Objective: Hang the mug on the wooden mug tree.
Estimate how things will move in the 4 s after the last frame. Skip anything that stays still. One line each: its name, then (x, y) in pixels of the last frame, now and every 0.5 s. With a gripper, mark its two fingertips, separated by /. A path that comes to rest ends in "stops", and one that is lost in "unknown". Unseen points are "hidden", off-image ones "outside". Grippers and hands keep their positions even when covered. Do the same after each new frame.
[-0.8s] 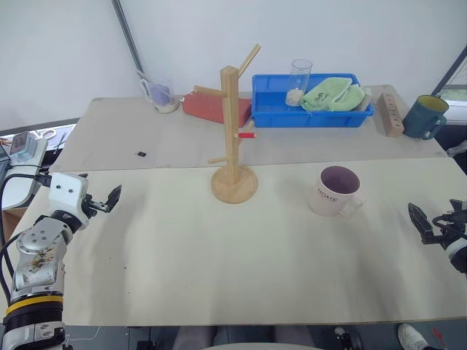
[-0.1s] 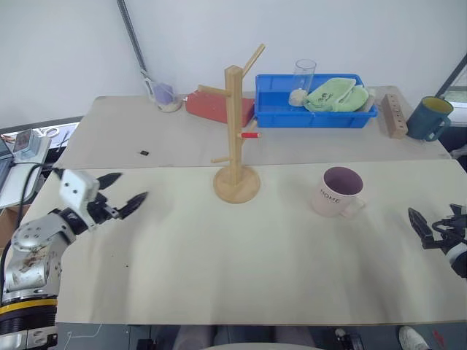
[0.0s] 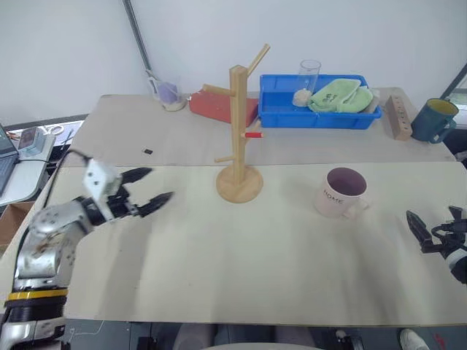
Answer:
pink HOME mug: (342, 192) (336, 191) (333, 188) (331, 186) (327, 186) (277, 164) (251, 155) (241, 158) (234, 162)
left gripper: (153, 169)/(174, 192) (214, 183)/(218, 220) (239, 189)/(238, 231) (240, 188)/(239, 230) (229, 180)/(231, 220) (180, 166)/(191, 199) (174, 163)/(187, 196) (174, 162)/(188, 194) (172, 161)/(188, 192)
right gripper: (406, 211)/(409, 211) (361, 218)/(363, 217) (341, 209)/(343, 208) (342, 200)/(345, 198) (344, 193)/(349, 189) (287, 147)/(290, 141) (255, 131)/(257, 124) (259, 130)/(261, 110) (267, 130)/(270, 97)

